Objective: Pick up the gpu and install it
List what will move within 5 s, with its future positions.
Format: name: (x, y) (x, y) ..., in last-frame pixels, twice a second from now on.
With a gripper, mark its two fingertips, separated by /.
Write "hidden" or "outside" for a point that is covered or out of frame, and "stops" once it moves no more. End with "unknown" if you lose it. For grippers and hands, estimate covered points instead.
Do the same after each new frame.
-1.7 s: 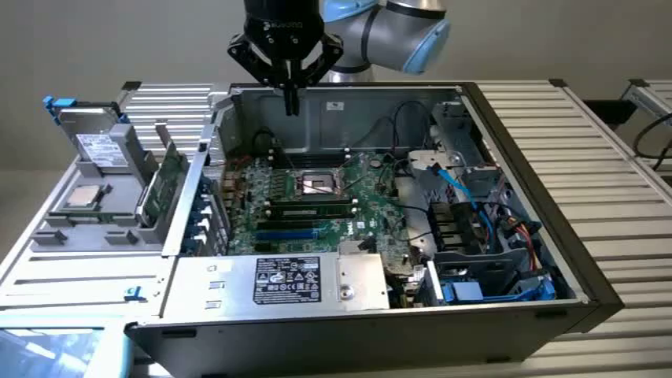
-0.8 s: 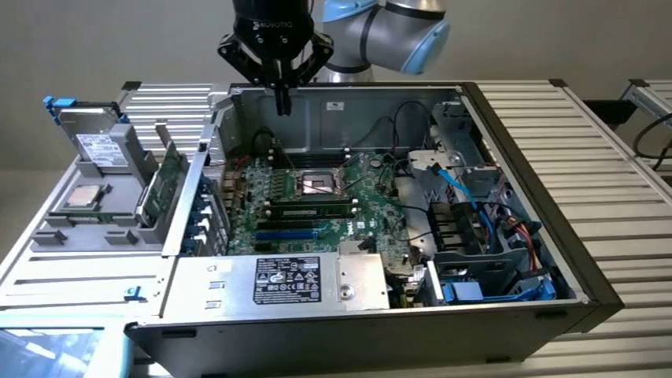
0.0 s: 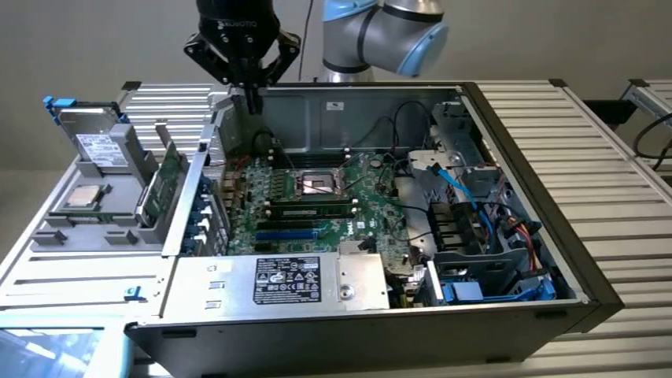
gripper: (259, 108)/(258, 108) (242, 108)/(240, 108) (224, 108)/(223, 108) (207, 108)/(205, 108) (189, 109)/(188, 109) (172, 109)/(171, 109) (155, 110)/(154, 110) (139, 112)/(137, 112) (128, 114)/(127, 114) stops

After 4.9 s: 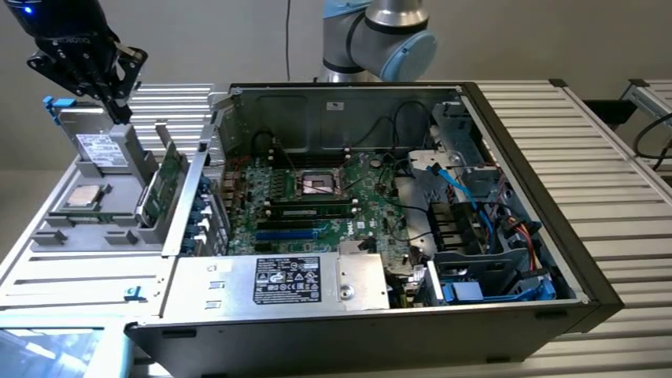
gripper: (128, 117)/(126, 117) (128, 117)/(126, 117) (128, 117)/(126, 117) (136, 118)/(118, 118) (132, 123)/(112, 123) (134, 129)/(114, 129) (137, 134)/(116, 134) (139, 140)/(118, 140) (143, 145)/(118, 145) (145, 151)/(120, 151) (149, 155)/(124, 155)

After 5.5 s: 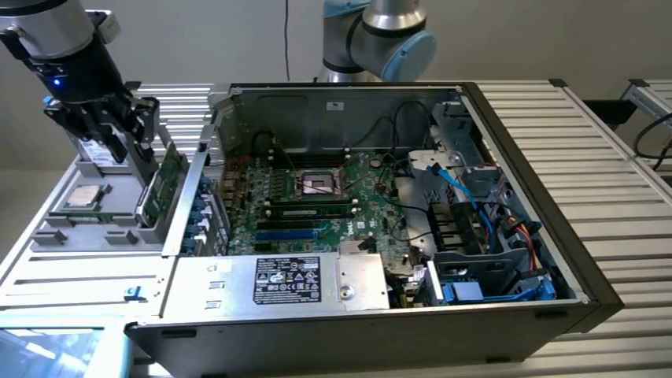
gripper: (151, 157)/(127, 156) (153, 161)/(129, 161) (155, 165)/(132, 165) (158, 170)/(134, 169) (161, 174)/(137, 174) (163, 177)/(140, 177) (165, 181)/(142, 181) (169, 183)/(146, 183) (171, 186)/(149, 185) (173, 188)/(151, 188) (171, 189)/(155, 188)

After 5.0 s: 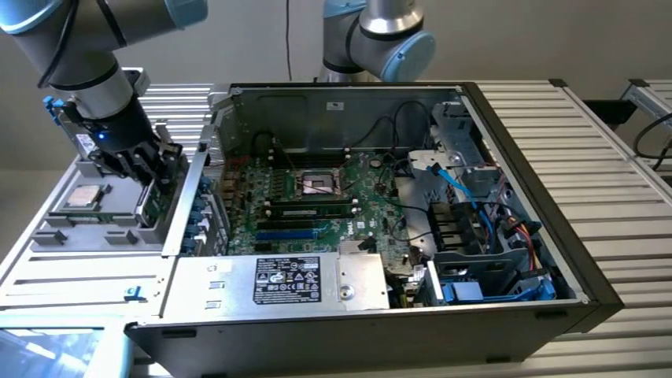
green graphics card: (160, 187) (160, 187) (156, 183) (151, 176) (145, 166) (140, 155) (134, 143) (128, 131) (125, 117) (128, 105) (134, 93)
gripper: (171, 189)/(155, 188) (169, 189)/(157, 189) (168, 187)/(156, 187) (163, 177)/(151, 177) (158, 167)/(145, 167) (152, 156)/(140, 156) (147, 144)/(134, 144) (141, 132)/(128, 132) (138, 119)/(124, 119) (139, 105)/(124, 105) (147, 92)/(132, 92)

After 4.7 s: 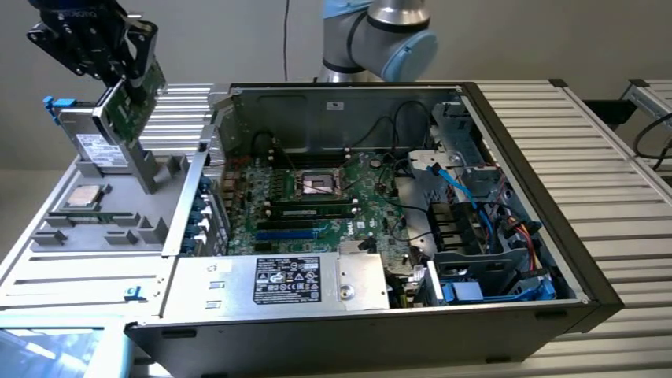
green graphics card: (129, 101) (138, 87) (148, 73) (163, 66) (179, 65) (195, 66) (213, 70) (231, 77) (249, 83) (267, 89) (286, 94)
gripper: (142, 100)/(127, 100) (151, 86)/(136, 86) (162, 70)/(146, 70) (177, 60)/(161, 60) (192, 60)/(175, 59) (207, 60)/(191, 60) (227, 64)/(211, 63) (246, 71)/(230, 70) (263, 78)/(247, 77) (280, 84)/(265, 84) (299, 91)/(283, 90)

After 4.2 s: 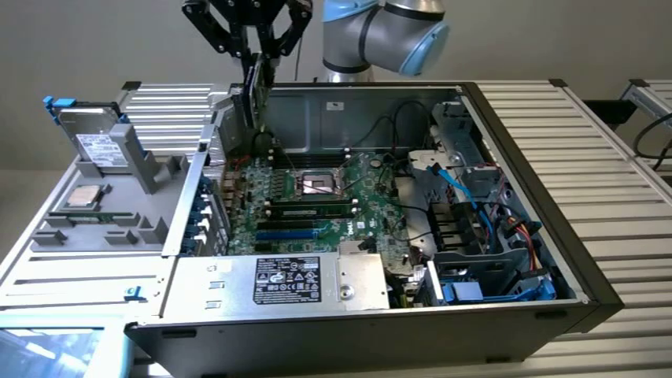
green graphics card: (256, 86) (275, 91) (294, 96) (313, 101) (332, 106) (340, 109) stops
gripper: (269, 80)/(254, 80) (288, 87)/(272, 86) (306, 93)/(291, 92) (323, 99)/(309, 98) (341, 105)/(326, 104) (349, 107)/(334, 107) (348, 107)/(334, 107) stops

